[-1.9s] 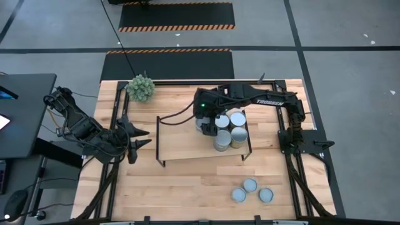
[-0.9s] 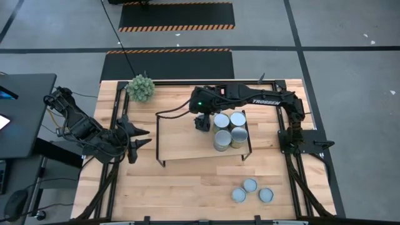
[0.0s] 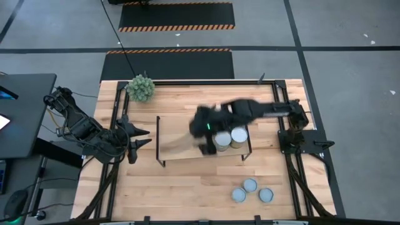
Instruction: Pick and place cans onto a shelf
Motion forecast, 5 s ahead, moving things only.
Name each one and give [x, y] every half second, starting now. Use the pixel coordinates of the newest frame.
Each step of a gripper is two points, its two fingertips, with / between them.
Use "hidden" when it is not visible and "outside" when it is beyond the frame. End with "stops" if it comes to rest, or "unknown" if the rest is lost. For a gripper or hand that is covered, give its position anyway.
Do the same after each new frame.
small orange-labelled can: [239, 194] [239, 194] hidden hidden hidden [213, 191] [196, 187] [194, 153] hidden hidden hidden
robot's right gripper: [193, 146]/[192, 127] [217, 192]/[212, 173] [236, 203]/[231, 186] [244, 205]/[235, 189] [239, 202]/[232, 190] [214, 201]/[209, 187] [198, 193]/[193, 178] [193, 161]/[192, 147] [199, 150]/[196, 136] [201, 151]/[197, 136] [203, 149]/[199, 135]

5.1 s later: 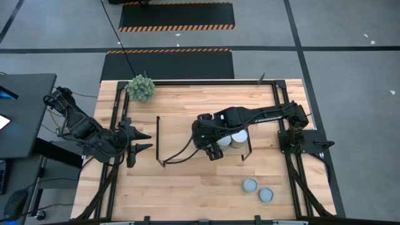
robot's left gripper: [152, 138]/[153, 145] [152, 138]/[153, 145] [152, 138]/[153, 145] [152, 138]/[153, 145] [152, 138]/[153, 145] [152, 138]/[153, 145] [166, 141]/[167, 147] [187, 135]/[189, 140] [196, 136]/[198, 141] [187, 136]/[188, 143] [174, 140]/[174, 147]
robot's right gripper: [203, 149]/[199, 134] [203, 148]/[199, 132] [201, 151]/[197, 134] [194, 151]/[192, 133] [199, 177]/[194, 158] [210, 190]/[208, 171] [202, 175]/[201, 157] [209, 163]/[210, 143] [220, 173]/[219, 153] [234, 198]/[230, 180] [245, 199]/[242, 181]

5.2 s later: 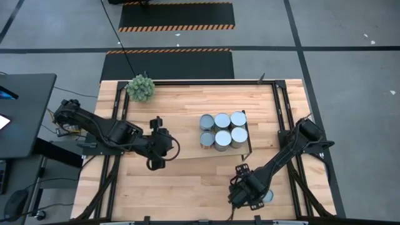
small green-labelled can: hidden hidden hidden hidden [190, 157] [183, 130] [182, 115] [186, 118] [189, 122] [191, 124] [193, 124]
robot's left gripper: [173, 140]/[173, 147] [172, 139]/[173, 146] [169, 137]/[170, 144] [163, 129]/[164, 137] [162, 129]/[163, 136] [159, 122]/[160, 129] [156, 110]/[159, 117] [154, 107]/[157, 114] [154, 107]/[157, 114] [150, 108]/[152, 115] [148, 108]/[151, 114]
robot's right gripper: [250, 198]/[243, 180] [254, 194]/[246, 179] [233, 197]/[229, 184] [202, 185]/[200, 170] [192, 165]/[191, 149] [183, 135]/[184, 119] [182, 122]/[183, 108] [190, 131]/[189, 119] stops

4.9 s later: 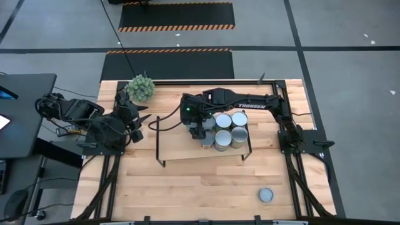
robot's left gripper: [148, 108]/[151, 114] [148, 109]/[151, 116] [163, 120]/[166, 126] [179, 120]/[181, 125] [185, 121]/[187, 126] [184, 123]/[185, 129] [182, 124]/[183, 130] [180, 124]/[181, 131] [177, 124]/[178, 131] stops
robot's right gripper: [189, 131]/[189, 116] [187, 127]/[187, 112] [192, 127]/[192, 110] [205, 142]/[204, 124] [217, 161]/[218, 142] [226, 173]/[228, 154] [238, 190]/[241, 172] [250, 199]/[251, 184] [262, 203]/[258, 186] [268, 206]/[261, 189] [269, 201]/[262, 186]

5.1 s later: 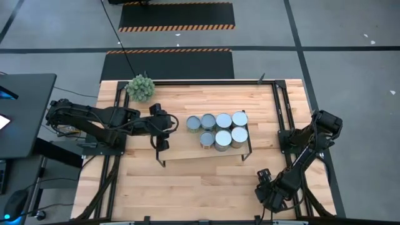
robot's left gripper: [174, 124]/[176, 130] [171, 125]/[171, 132] [169, 126]/[169, 133] [165, 131]/[165, 138] [155, 127]/[156, 133] [153, 130]/[154, 136] [153, 130]/[154, 136] [156, 129]/[157, 135] [165, 128]/[166, 134] [164, 131]/[165, 137] [157, 120]/[158, 125]
robot's right gripper: [268, 201]/[262, 186] [248, 202]/[245, 188] [220, 184]/[218, 170] [195, 178]/[195, 164] [185, 159]/[187, 145] [189, 147]/[189, 134] [192, 148]/[192, 132] [192, 150]/[191, 134] [192, 131]/[196, 114] [208, 123]/[214, 107] [216, 118]/[223, 104]

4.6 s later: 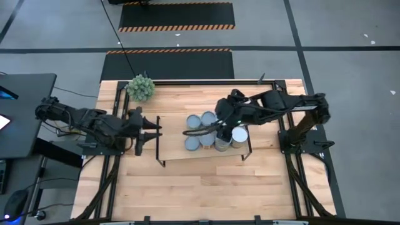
robot's left gripper: [162, 128]/[163, 135] [157, 119]/[158, 123] [151, 111]/[151, 111] [153, 114]/[153, 114] [152, 116]/[152, 116] [147, 114]/[147, 114] [147, 114]/[147, 114] [147, 114]/[147, 114] [148, 113]/[148, 113] [144, 117]/[145, 117] [144, 117]/[145, 118]
robot's right gripper: [211, 123]/[218, 107] [220, 116]/[227, 103] [238, 109]/[244, 101] [247, 106]/[251, 100] [250, 107]/[251, 106] [257, 106]/[257, 106] [257, 108]/[257, 108] [254, 111]/[254, 111] [253, 111]/[253, 111] stops

